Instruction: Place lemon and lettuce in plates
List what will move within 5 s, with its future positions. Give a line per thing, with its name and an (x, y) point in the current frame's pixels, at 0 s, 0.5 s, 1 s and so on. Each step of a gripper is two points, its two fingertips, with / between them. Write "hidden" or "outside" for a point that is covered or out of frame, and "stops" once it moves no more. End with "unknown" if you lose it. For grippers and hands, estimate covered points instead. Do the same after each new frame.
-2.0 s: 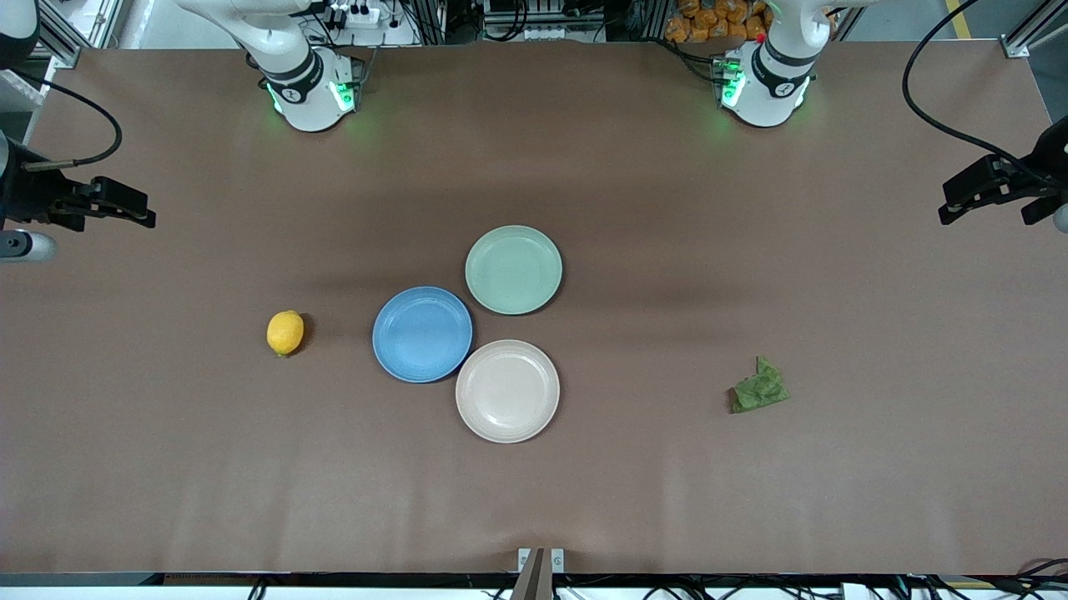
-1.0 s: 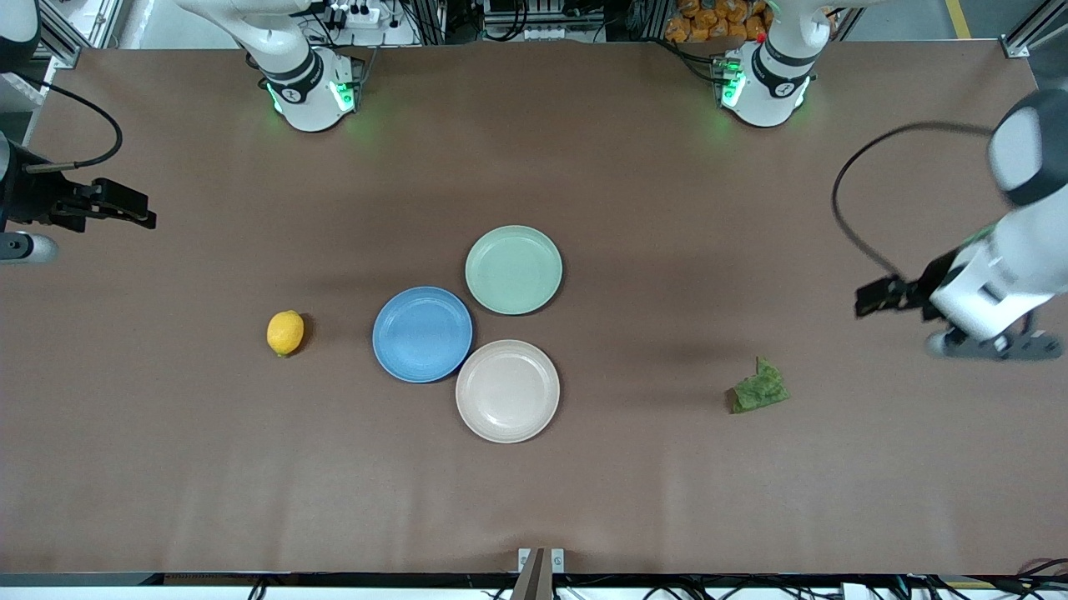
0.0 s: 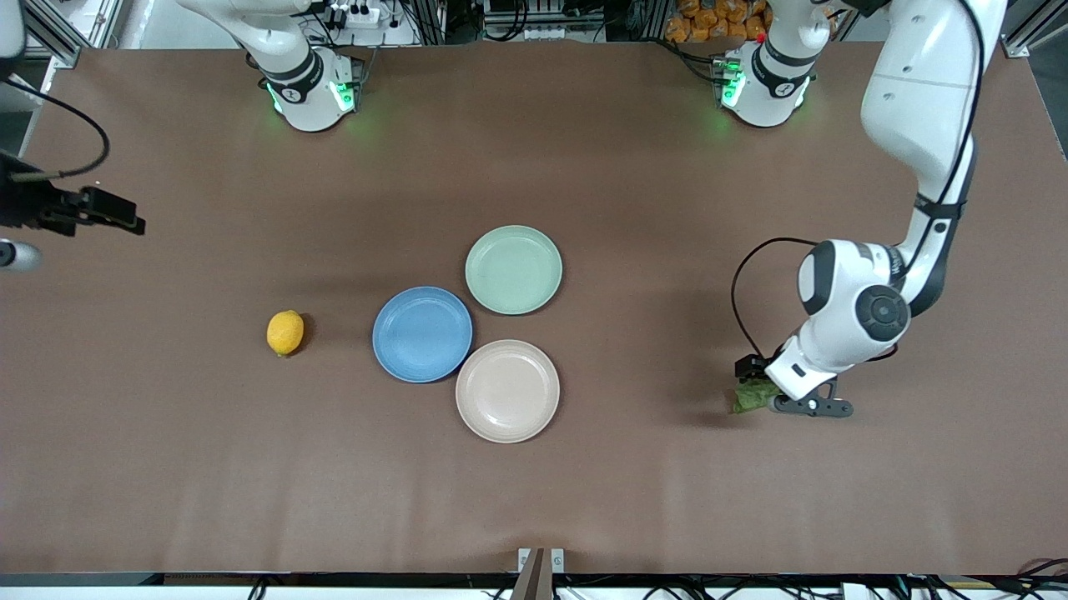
yellow lemon: (285, 332) (285, 332) (285, 332) (296, 332) (333, 333) (370, 334) (407, 334) (419, 332) stops
green lettuce leaf: (759, 388) (760, 389) (759, 392) (732, 395) (657, 389) (582, 384) (526, 384) (521, 387) stops
robot's left gripper: (742, 380)/(787, 384) (735, 384)/(776, 389) (756, 390)/(764, 391) (758, 392)/(759, 392) (678, 367)/(679, 367) (577, 355)/(578, 355) (519, 367)/(520, 367) (507, 368)/(520, 367) (518, 356)/(565, 349) (636, 325)/(696, 316) (750, 280)/(816, 268)
robot's right gripper: (80, 233)/(143, 231) (174, 307)/(224, 307) (235, 330)/(277, 331) (257, 329)/(296, 331) (269, 327)/(294, 328) (319, 328)/(344, 334) (395, 328)/(419, 337) (401, 325)/(431, 338) (300, 340)/(344, 350) (118, 302)/(173, 305) (94, 241)/(157, 242)

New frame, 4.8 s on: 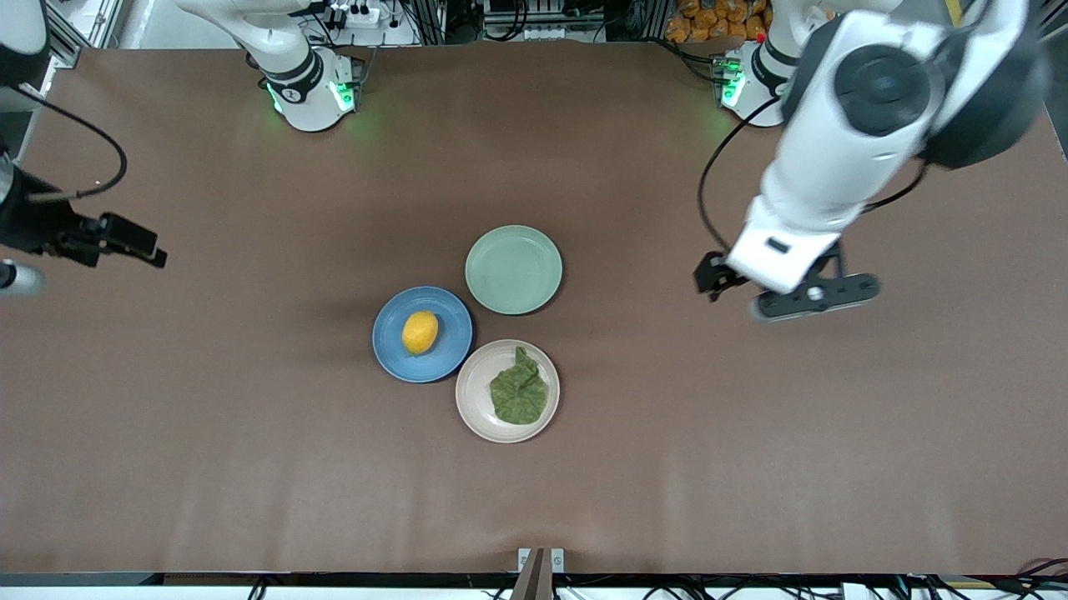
robot's left gripper: (713, 295)/(777, 284) (811, 250)/(879, 236) (834, 226)/(901, 211) (856, 223)/(921, 208) (869, 201)/(937, 189) (871, 197)/(940, 188) (871, 200)/(940, 191) stops
robot's right gripper: (100, 260)/(162, 261) (98, 237)/(162, 238) stops

